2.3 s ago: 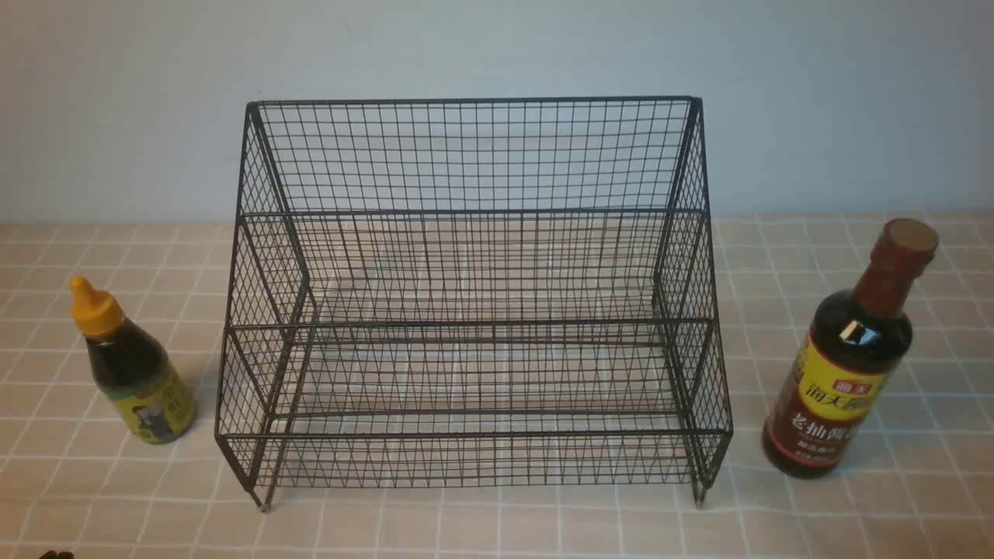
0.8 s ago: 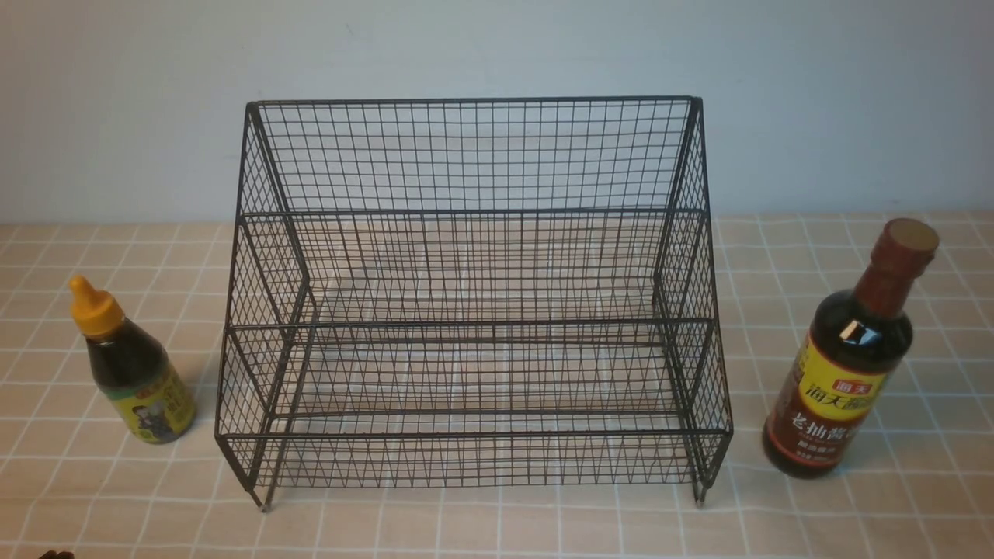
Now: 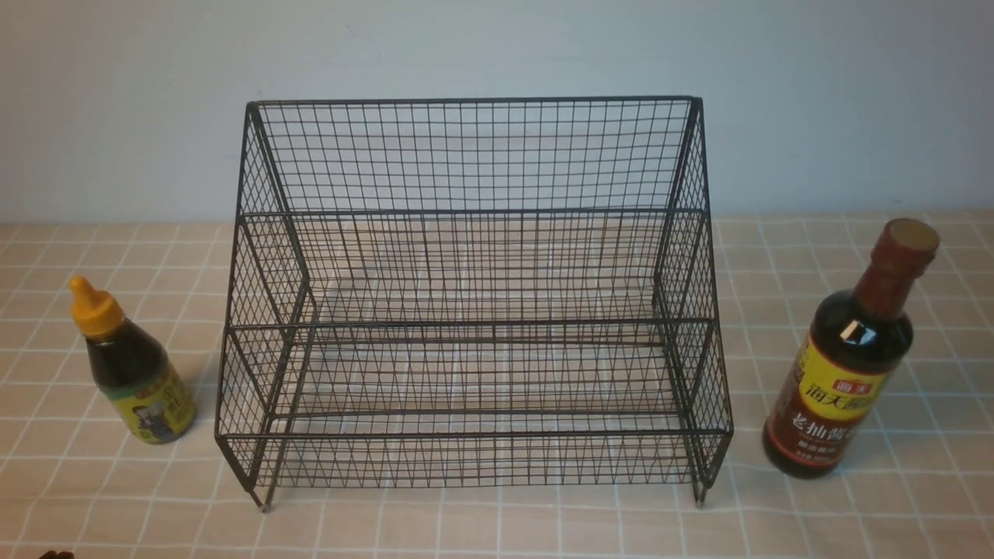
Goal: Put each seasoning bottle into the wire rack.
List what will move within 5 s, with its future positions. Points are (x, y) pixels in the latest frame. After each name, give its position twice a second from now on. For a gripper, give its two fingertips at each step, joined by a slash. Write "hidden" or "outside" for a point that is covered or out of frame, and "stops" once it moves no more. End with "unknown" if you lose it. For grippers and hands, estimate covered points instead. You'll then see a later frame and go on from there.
tall soy sauce bottle with red cap: (843, 362) (843, 362) (843, 362) (843, 362) (883, 309) (933, 243) (790, 155) (630, 165) (576, 214) (547, 267) (537, 283)
robot's right gripper: outside (907, 148)/(961, 135) (857, 202)/(954, 181) (839, 283)/(928, 269) (854, 286)/(896, 279) (943, 183)/outside outside (601, 24)/(641, 13) (543, 204)/(574, 191) (537, 216)/(583, 193) (593, 203)/(642, 181)

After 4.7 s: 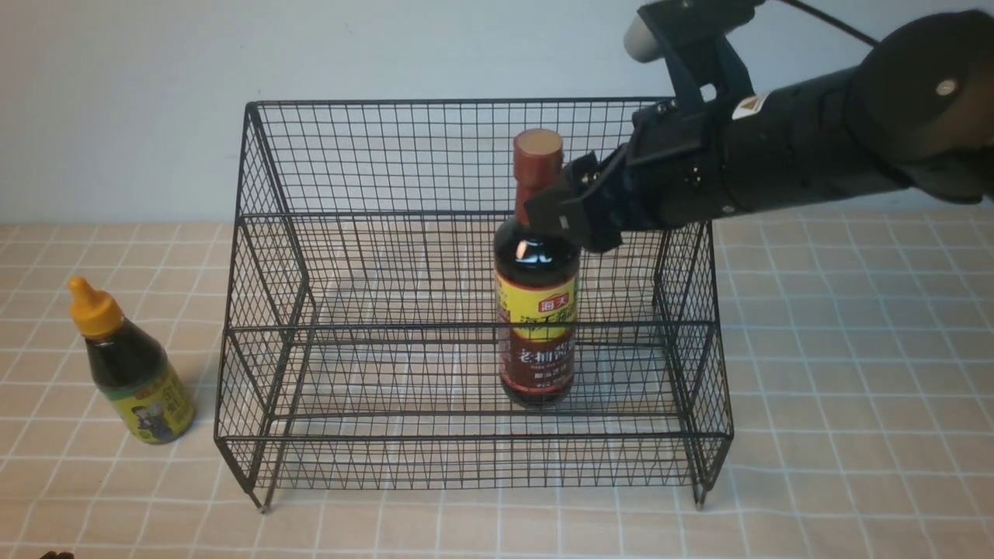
small sauce bottle with yellow cap: (134, 370) (134, 370) (134, 370) (134, 370) (134, 370) (134, 370) (134, 370) (134, 370) (134, 370) (128, 359) (113, 333)
robot's left gripper: outside outside outside outside outside outside outside outside outside (32, 284)/(109, 270) (89, 303)/(130, 299)
robot's right gripper: (533, 211)/(582, 188) (747, 195)/(767, 186) outside outside outside stops

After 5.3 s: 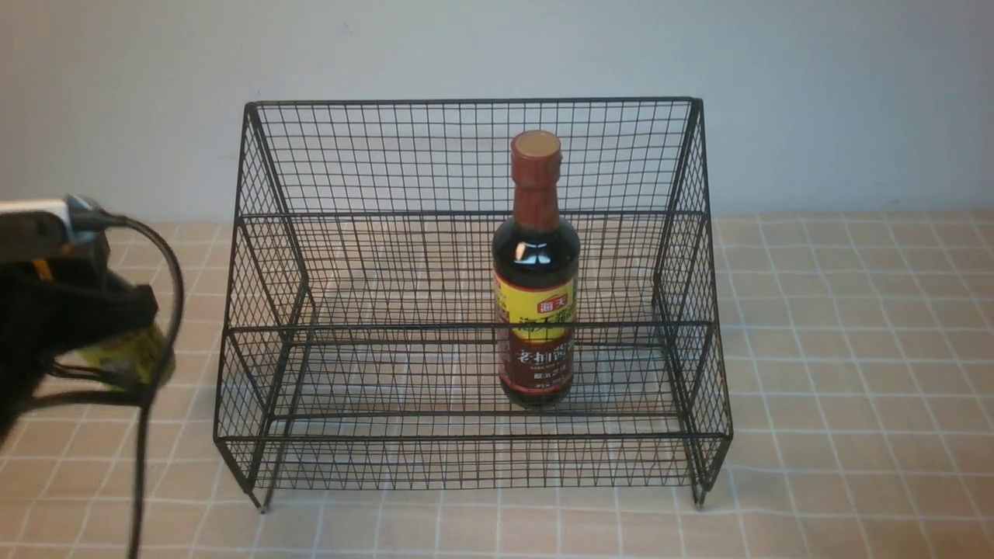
small sauce bottle with yellow cap: (104, 317) (216, 325) (312, 342) (341, 390) (353, 393) stops
robot's left gripper: (53, 231)/(101, 229) (150, 196)/(198, 207) (318, 250)/(356, 264) (331, 327)/(368, 343) (306, 303)/(371, 329) (227, 399)/(233, 401) (70, 397)/(70, 397) (10, 473)/(10, 473) outside stops

